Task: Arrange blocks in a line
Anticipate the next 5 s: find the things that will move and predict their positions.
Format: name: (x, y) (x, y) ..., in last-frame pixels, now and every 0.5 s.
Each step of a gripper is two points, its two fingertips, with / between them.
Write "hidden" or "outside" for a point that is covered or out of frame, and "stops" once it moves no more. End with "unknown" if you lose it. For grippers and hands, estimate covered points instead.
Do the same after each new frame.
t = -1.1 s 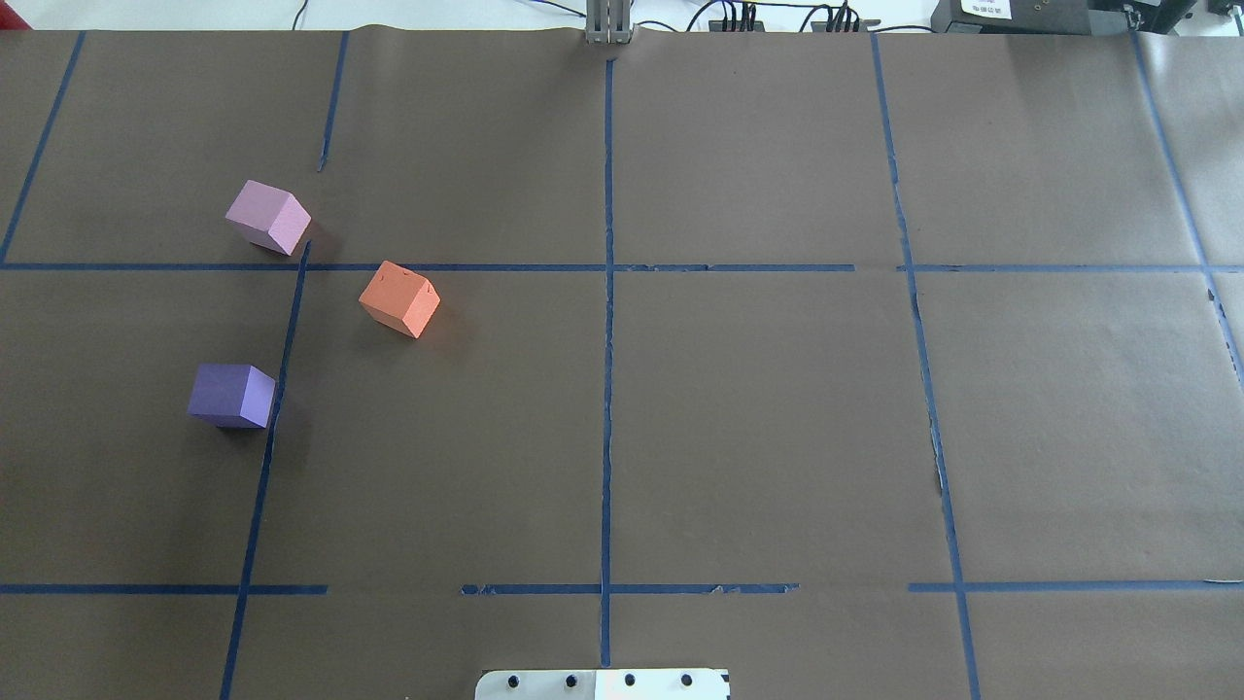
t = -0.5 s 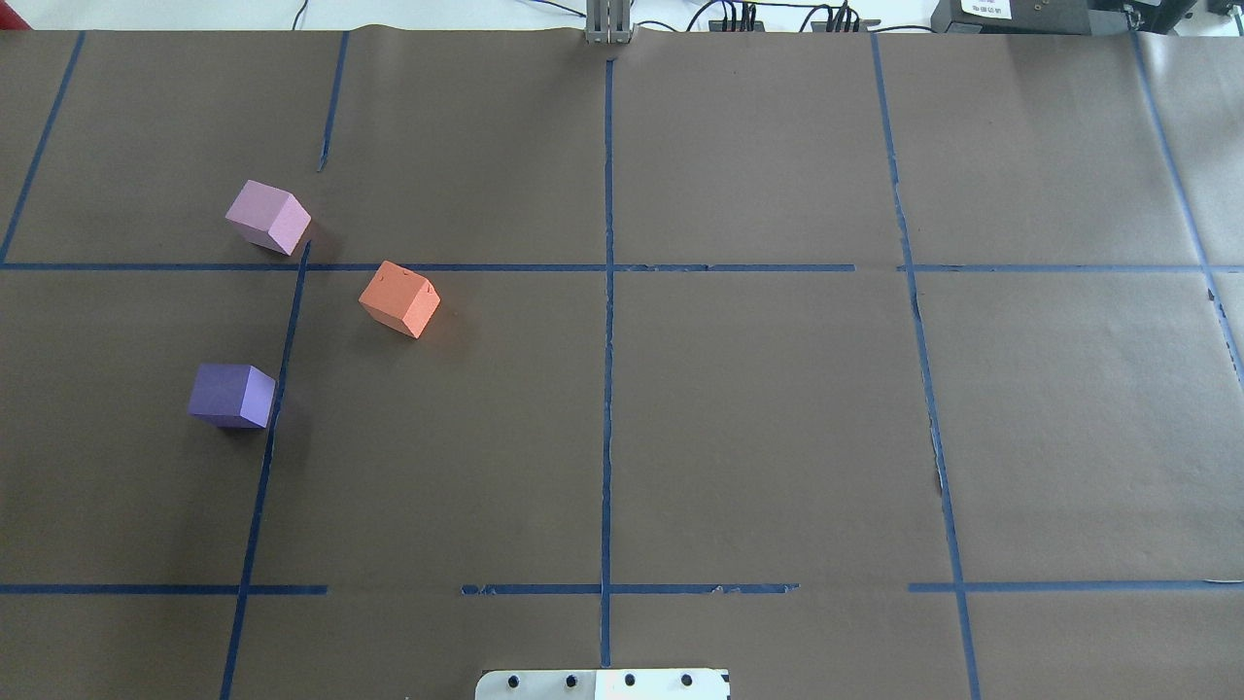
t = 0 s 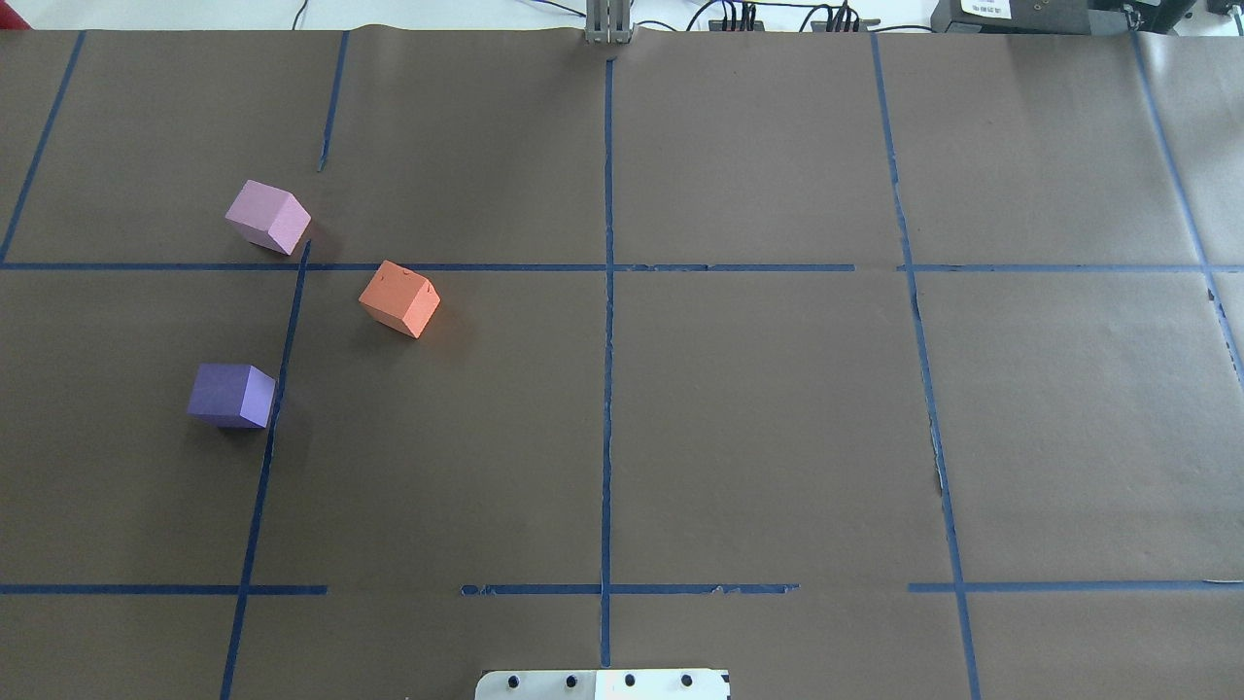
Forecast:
orange block: (398, 299) (398, 299) (398, 299) (398, 299) (398, 299) (398, 299) (398, 299) (396, 297) (388, 294) (335, 230) (218, 208)
robot's left gripper: outside (132, 182)/(211, 187) (268, 224)/(335, 239) (315, 235)/(379, 252) (352, 266)/(417, 283) (361, 286)/(424, 306) (358, 290)/(419, 310) (359, 286)/(418, 306) (364, 284)/(409, 298) (324, 225)/(367, 234) (197, 186)/(248, 194)

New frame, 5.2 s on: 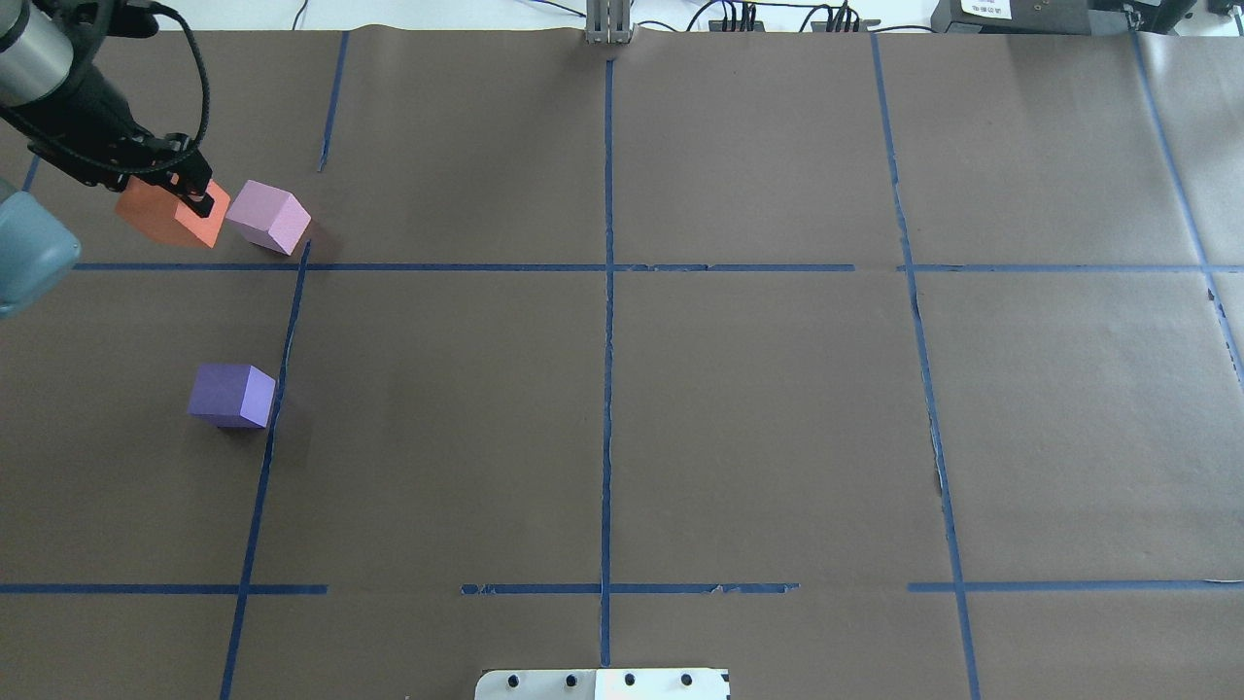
orange block: (171, 208) (144, 228) (195, 266) (247, 302) stops
robot's left gripper: (153, 203)/(204, 209) (130, 227)/(176, 228) (192, 265)/(234, 265) (230, 304)/(269, 304) (231, 308)/(276, 309) (217, 287)/(282, 288) (131, 203)/(207, 208) outside outside outside outside

